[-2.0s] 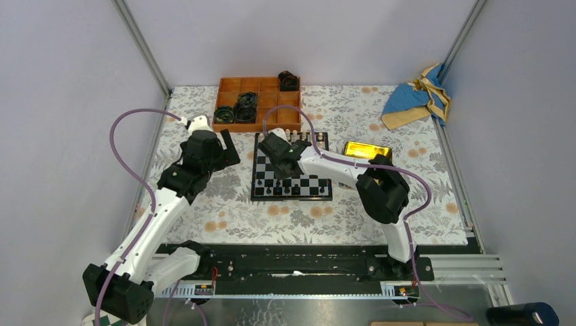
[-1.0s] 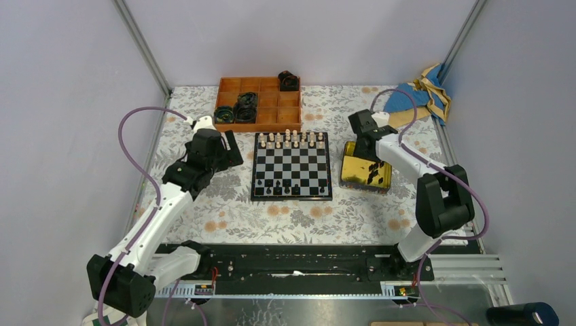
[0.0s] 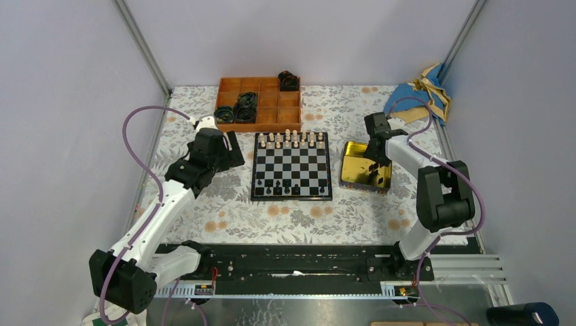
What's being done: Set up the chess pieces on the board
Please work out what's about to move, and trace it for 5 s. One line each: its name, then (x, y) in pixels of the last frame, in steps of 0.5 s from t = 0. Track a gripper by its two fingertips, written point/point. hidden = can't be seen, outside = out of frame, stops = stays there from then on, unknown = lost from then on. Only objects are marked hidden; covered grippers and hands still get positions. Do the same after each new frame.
black chess piece: (374, 167) (374, 167) (374, 167) (374, 162) hidden hidden hidden hidden hidden (304, 189) (304, 190)
right gripper: (372, 164)/(379, 166) (372, 165)/(379, 166) (373, 165)/(378, 167) (373, 161)/(378, 162) (365, 154)/(369, 155) (339, 159)/(343, 159) (310, 177)/(315, 176) (305, 182)/(310, 181) (304, 186)/(309, 185) stops

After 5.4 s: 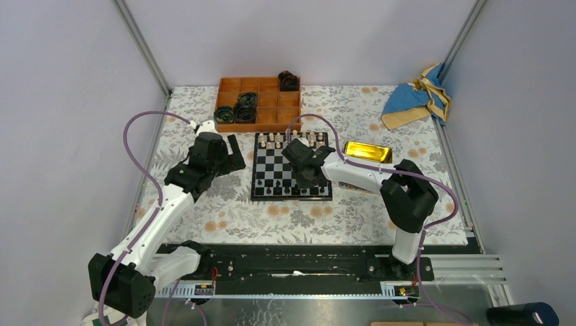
right gripper: (302, 189)/(307, 188) (302, 189)/(307, 188) (302, 187)/(308, 187) (311, 176)/(318, 176) (354, 159)/(360, 160) (365, 165)/(371, 167) (367, 167)/(373, 168) (368, 167)/(374, 169) (369, 167)/(374, 169) (369, 167)/(373, 169) (365, 160)/(370, 161)

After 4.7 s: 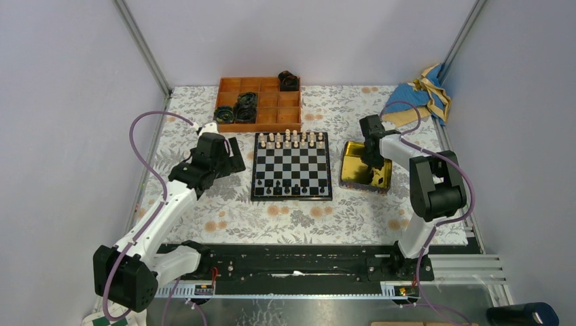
black pawn: (371, 168) hidden hidden hidden hidden hidden (295, 182) stops
right gripper: (369, 167)/(373, 168) (363, 156)/(367, 157) (324, 159)/(329, 159) (301, 171)/(306, 170) (294, 179)/(299, 178) (293, 181)/(298, 180) (293, 182)/(298, 181) (291, 181)/(299, 180) (293, 177)/(300, 176) (314, 163)/(321, 162) (351, 162)/(358, 162)

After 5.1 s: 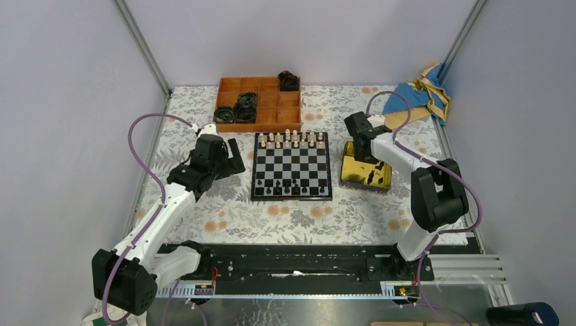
right gripper: (361, 162)/(368, 162) (377, 161)/(383, 162) (379, 163)/(385, 164) (380, 164)/(385, 165) (381, 163)/(385, 163) (380, 159)/(384, 160) (379, 156)/(383, 157) (360, 155)/(364, 155) (338, 155)/(342, 155) (314, 165)/(318, 164) (302, 175)/(307, 174)

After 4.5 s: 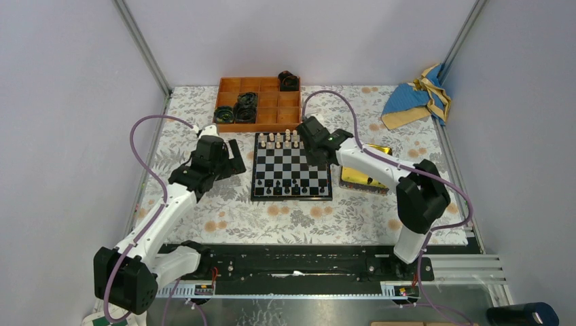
right gripper: (312, 166)/(317, 165) (302, 176)/(306, 175) (301, 177)/(306, 176) (301, 179)/(306, 178) (301, 182)/(306, 181) (301, 182)/(307, 181) (302, 175)/(309, 174) (328, 161)/(334, 160) (363, 164)/(369, 165) (365, 168)/(372, 169) (368, 172)/(374, 173)

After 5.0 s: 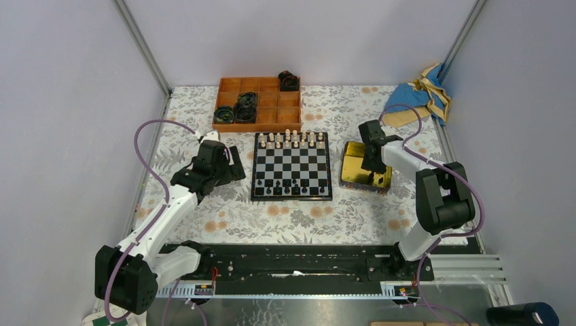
black chess piece: (371, 176) (371, 176) (371, 172) (371, 167) (372, 162) hidden hidden hidden (313, 189) stops
right gripper: (368, 172)/(374, 174) (369, 173)/(374, 174) (369, 171)/(374, 171) (370, 165)/(374, 166) (365, 160)/(370, 161) (339, 159)/(343, 159) (316, 170)/(320, 169) (309, 178)/(314, 177) (310, 185)/(314, 184) stops

